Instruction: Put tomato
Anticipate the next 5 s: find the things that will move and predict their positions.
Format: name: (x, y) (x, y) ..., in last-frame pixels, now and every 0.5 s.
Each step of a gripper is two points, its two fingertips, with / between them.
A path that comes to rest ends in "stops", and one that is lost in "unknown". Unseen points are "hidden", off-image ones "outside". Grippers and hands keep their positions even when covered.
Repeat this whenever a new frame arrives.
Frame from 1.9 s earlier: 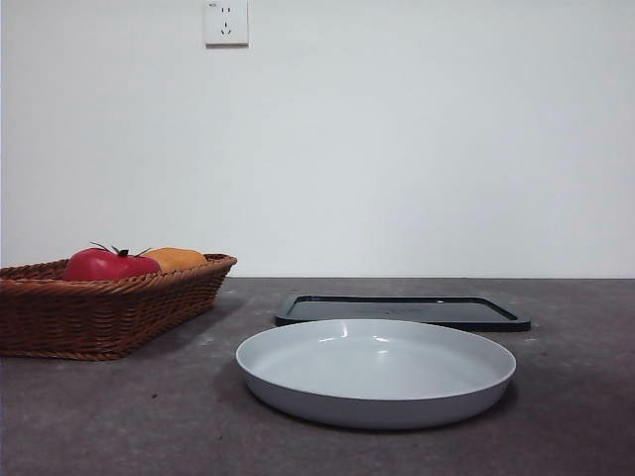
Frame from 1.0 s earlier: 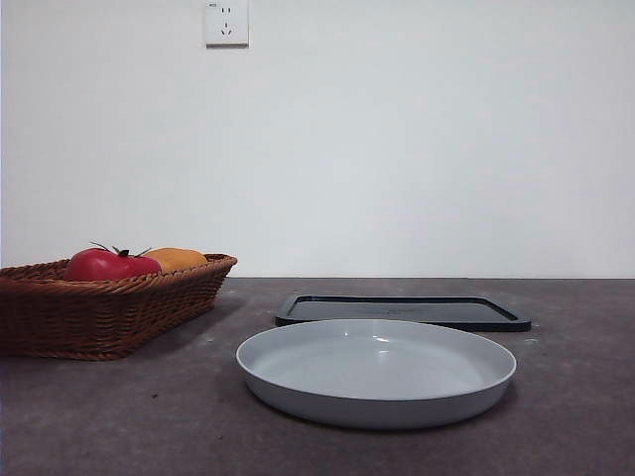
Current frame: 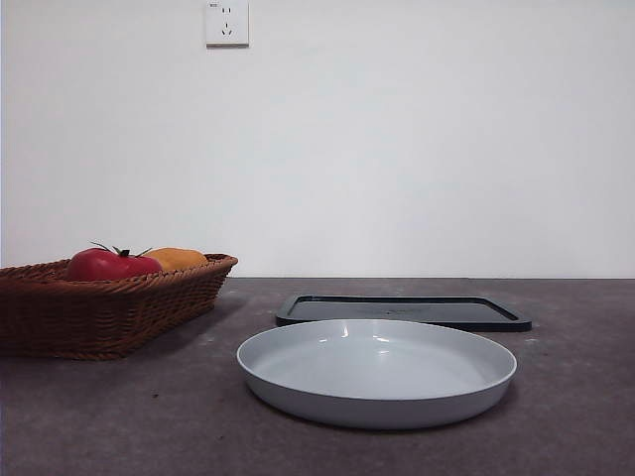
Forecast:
red tomato: (112, 289) (112, 289) (112, 289) (112, 289) (112, 289) (112, 289) (109, 286) (116, 250) (188, 132) (298, 184) (367, 302)
left gripper: outside outside outside (41, 172)/(124, 143) (65, 238)/(143, 224) (72, 269)/(149, 262) (74, 279)/(141, 278) (82, 241)/(146, 237) (146, 135)/(214, 116) (255, 186)/(326, 168) (323, 285)/(399, 284)

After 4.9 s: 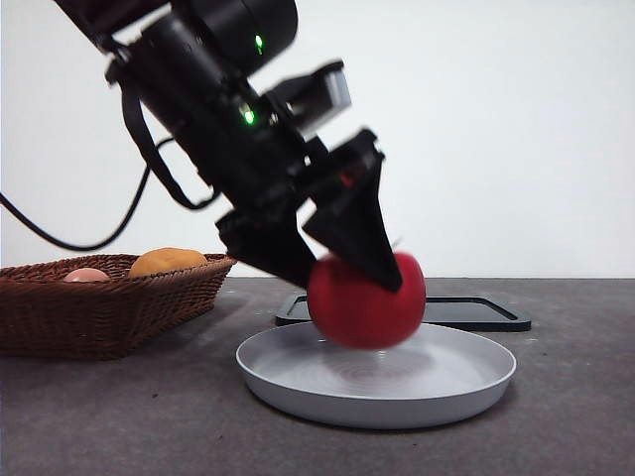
red tomato: (366, 298) (372, 313) (377, 325) (377, 325) (377, 325) (377, 325) (377, 325) (379, 325) (381, 325) (371, 269) (381, 214)
left gripper: (322, 288)/(398, 290) (323, 273)/(402, 265) (290, 225)/(369, 202) (125, 94)/(189, 47) (48, 55)/(105, 0) stops
right gripper: outside outside outside outside outside (470, 6)/(533, 94) (404, 125)/(476, 184) (347, 252)/(433, 275) (326, 321)/(419, 320) (324, 273)/(406, 268) (343, 217)/(413, 212)

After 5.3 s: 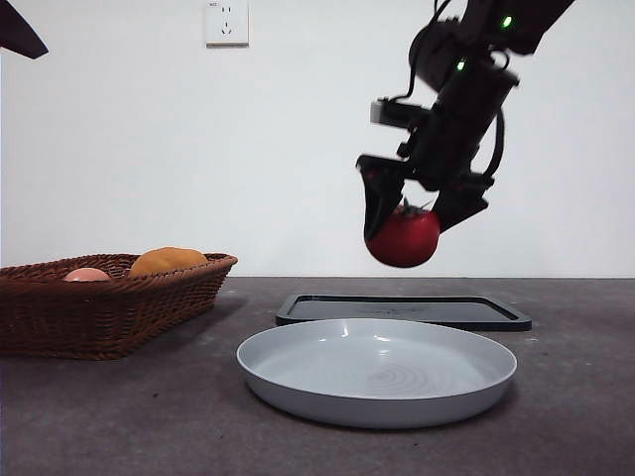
red tomato: (402, 237) (393, 282) stops
left gripper: (44, 55)/(101, 0) (43, 55)/(101, 0) (43, 55)/(101, 0) (43, 55)/(101, 0) (43, 55)/(101, 0) (46, 44)/(103, 0) (51, 26)/(107, 0) (55, 6)/(111, 0) (56, 2)/(112, 0) outside outside
right gripper: (368, 239)/(430, 234) (360, 284)/(421, 279) (360, 252)/(424, 255) (397, 80)/(461, 97) (520, 0)/(569, 44) (579, 0)/(622, 41) (584, 0)/(625, 13) (585, 0)/(626, 2) stops

